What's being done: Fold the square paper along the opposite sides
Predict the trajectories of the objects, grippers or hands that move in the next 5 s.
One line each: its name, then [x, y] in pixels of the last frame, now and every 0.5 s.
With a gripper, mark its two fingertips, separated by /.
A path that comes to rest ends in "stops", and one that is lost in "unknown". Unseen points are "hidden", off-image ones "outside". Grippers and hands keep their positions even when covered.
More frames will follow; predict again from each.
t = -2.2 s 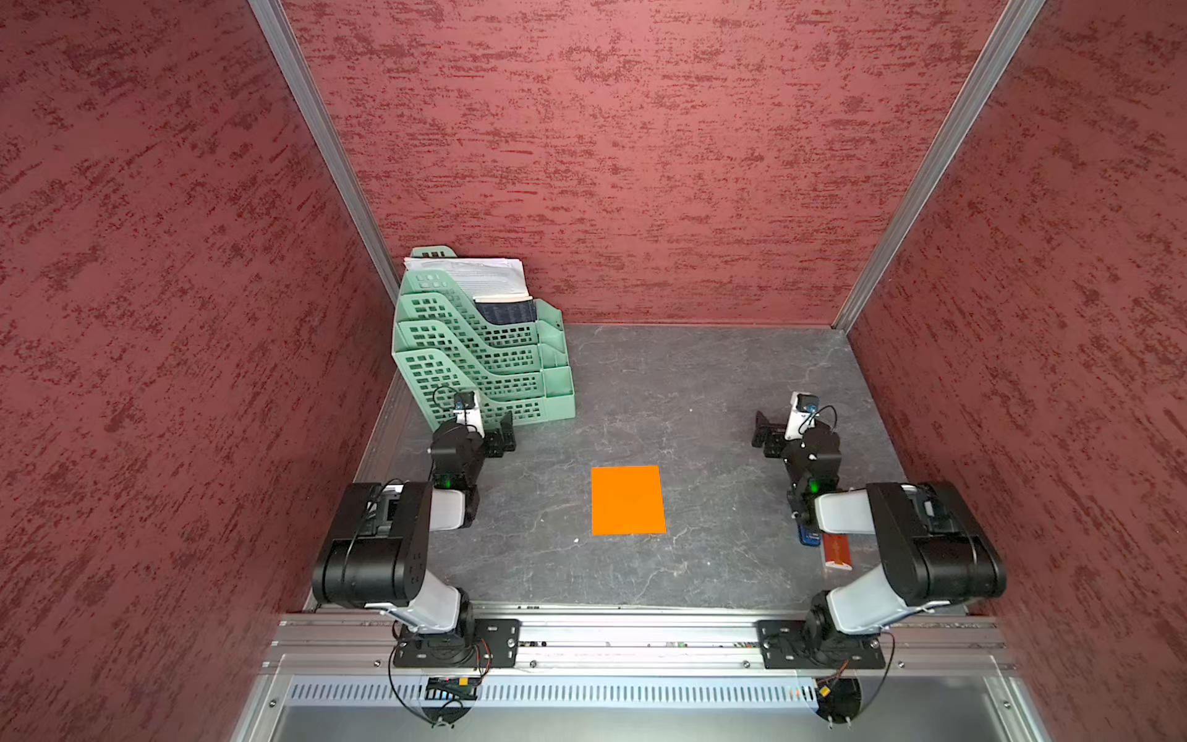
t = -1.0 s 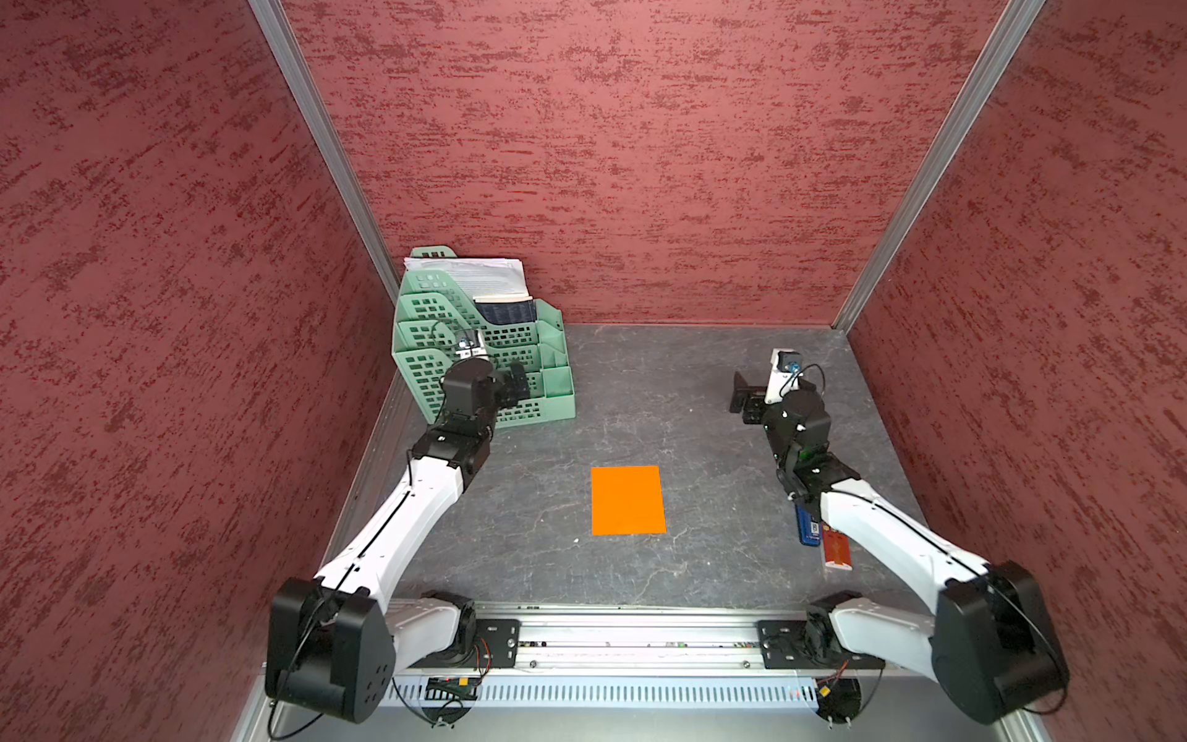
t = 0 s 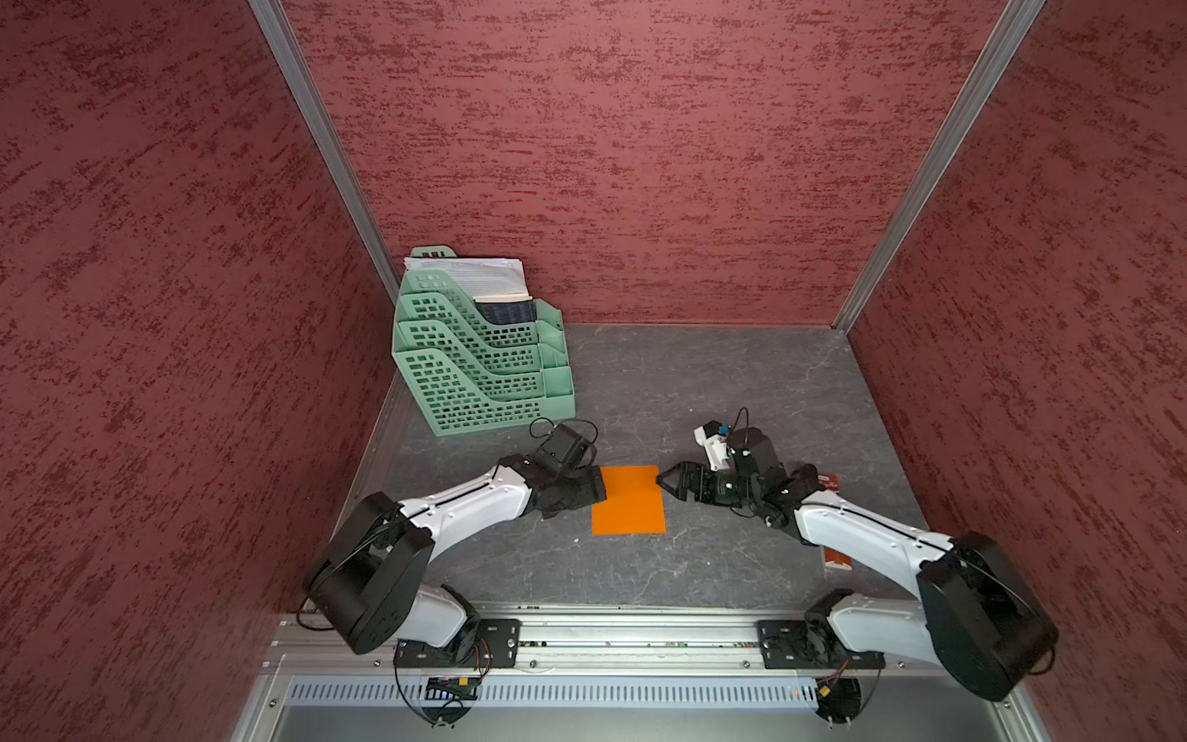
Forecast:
orange square paper: [627, 499] [627, 499] [624, 497] [621, 495] [629, 497] [634, 505] [633, 504] [625, 497] [625, 499] [613, 470] [616, 432]
robot's left gripper: [568, 501]/[604, 490] [573, 500]/[609, 488] [580, 497]/[612, 487] [590, 489]/[623, 479] [598, 489]/[616, 482] [593, 495]/[613, 488] [591, 499]/[626, 492] [597, 495]/[633, 487] [608, 493]/[625, 489] [599, 468]/[610, 463] [611, 413]/[617, 411]
robot's right gripper: [656, 481]/[684, 486] [648, 493]/[675, 499] [633, 491]/[653, 497] [632, 490]/[649, 498] [635, 493]/[655, 502] [639, 483]/[663, 489] [641, 490]/[668, 502] [631, 482]/[652, 496] [632, 483]/[653, 498] [642, 458]/[663, 464] [656, 429]/[658, 434]

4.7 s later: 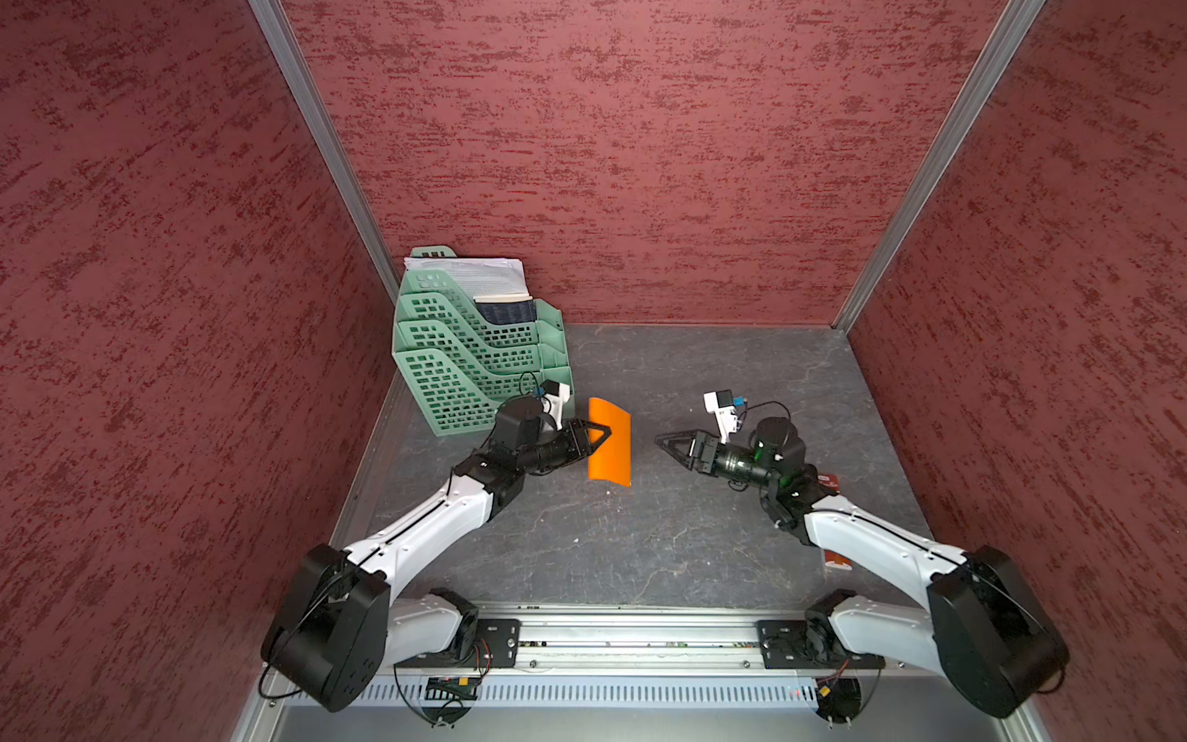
orange square paper: [608, 441] [623, 423] [627, 423] [627, 426] [630, 414] [633, 399] [631, 392] [629, 391] [630, 394] [634, 390] [638, 388]
robot's left gripper: [601, 436]/[610, 432] [615, 412]/[621, 410] [616, 414]/[622, 411] [610, 418]/[622, 414] [586, 386]/[592, 383] [595, 378]/[595, 379] [600, 384]/[600, 387] [597, 389]/[597, 392] stops
robot's right gripper: [656, 440]/[667, 445] [653, 427]/[650, 432] [647, 426]/[645, 428] [646, 427]/[645, 427] [661, 395]/[661, 395] [661, 389]/[661, 389] [664, 388]/[664, 388] [668, 383]/[668, 383] [669, 391]/[669, 391] [669, 389]/[669, 389] [675, 382]/[675, 382]

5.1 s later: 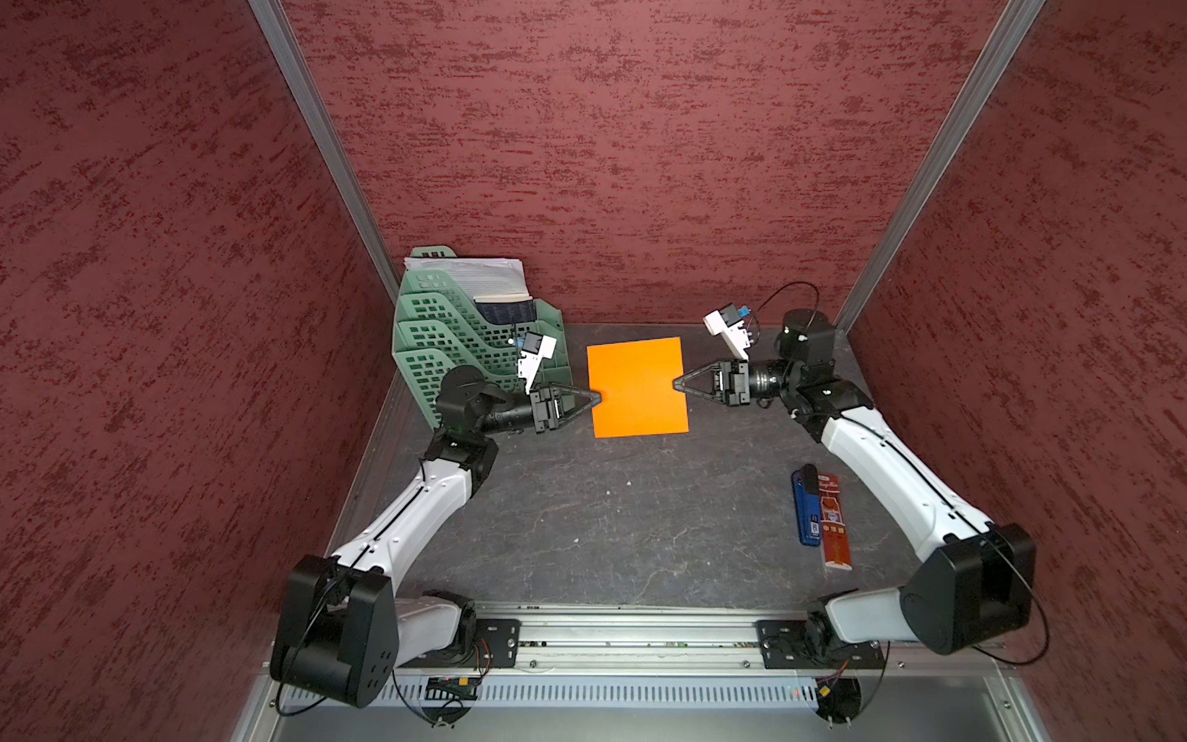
orange square paper: [638, 388] [636, 390] [633, 392] [623, 392] [638, 383] [638, 377] [620, 383] [610, 386] stops
robot's right gripper: [675, 383]/[675, 383] [675, 386]/[675, 386] [675, 390]/[675, 389] [705, 361]/[710, 359] [660, 382]/[668, 382] [665, 382]/[669, 376] [652, 403]/[654, 393] [624, 406]/[624, 395] [612, 411]/[612, 400] [613, 412]/[612, 403] [624, 408]/[625, 398]

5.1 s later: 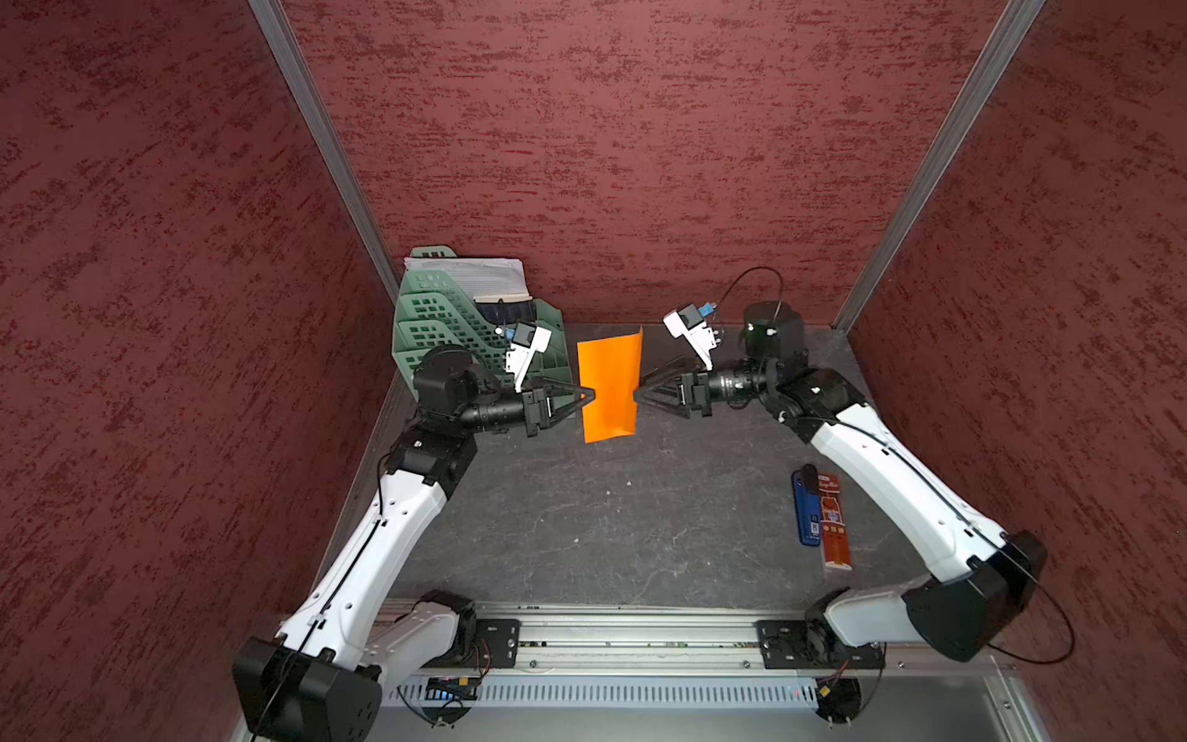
robot's right gripper: [636, 396]/[639, 384] [650, 373]/[661, 364] [642, 384]/[649, 375] [641, 373]/[645, 368] [632, 374]/[634, 369] [641, 381]/[640, 371] [642, 403]/[638, 385] [618, 417]/[613, 398] [601, 413]/[597, 397] [597, 406]/[594, 393] [596, 403]/[593, 391]

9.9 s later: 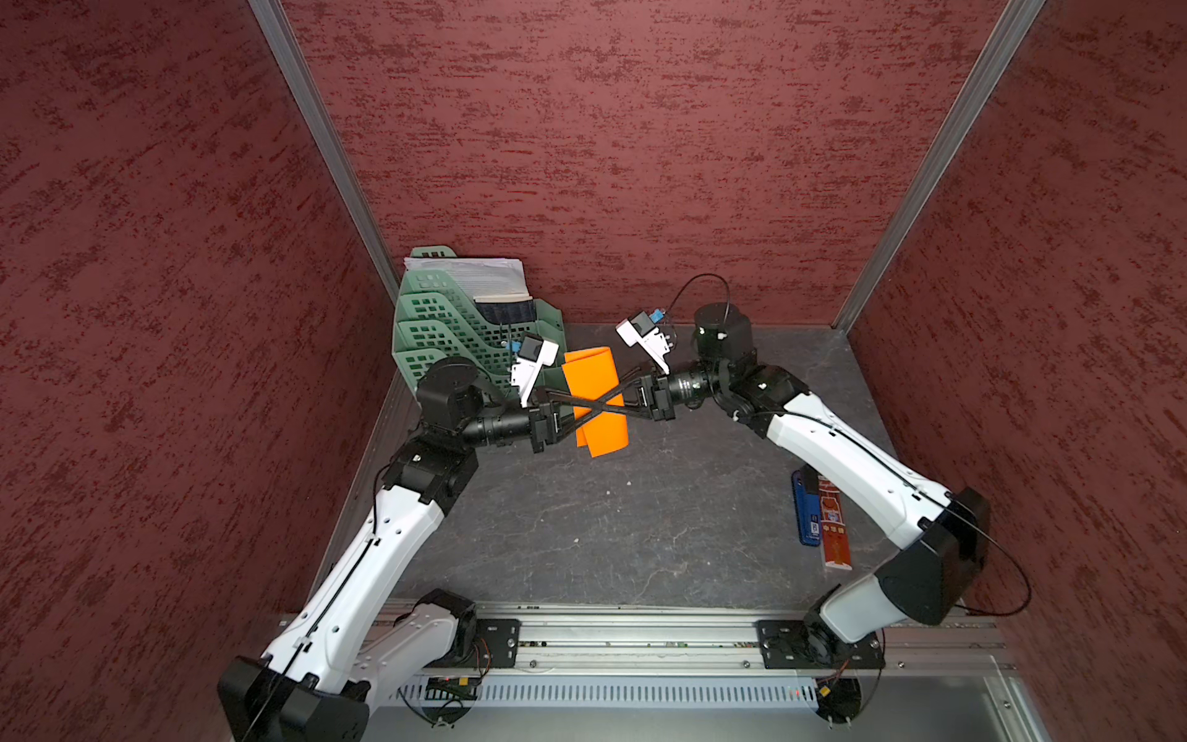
robot's right gripper: [596, 405]/[596, 401] [594, 395]/[594, 392] [592, 395]/[592, 392] [590, 394]/[591, 391] [597, 398]/[597, 385] [620, 404]/[613, 395] [621, 401]/[617, 397] [618, 404]/[618, 404] [620, 400]/[620, 400] [619, 398]/[619, 398] [622, 395]/[616, 385]

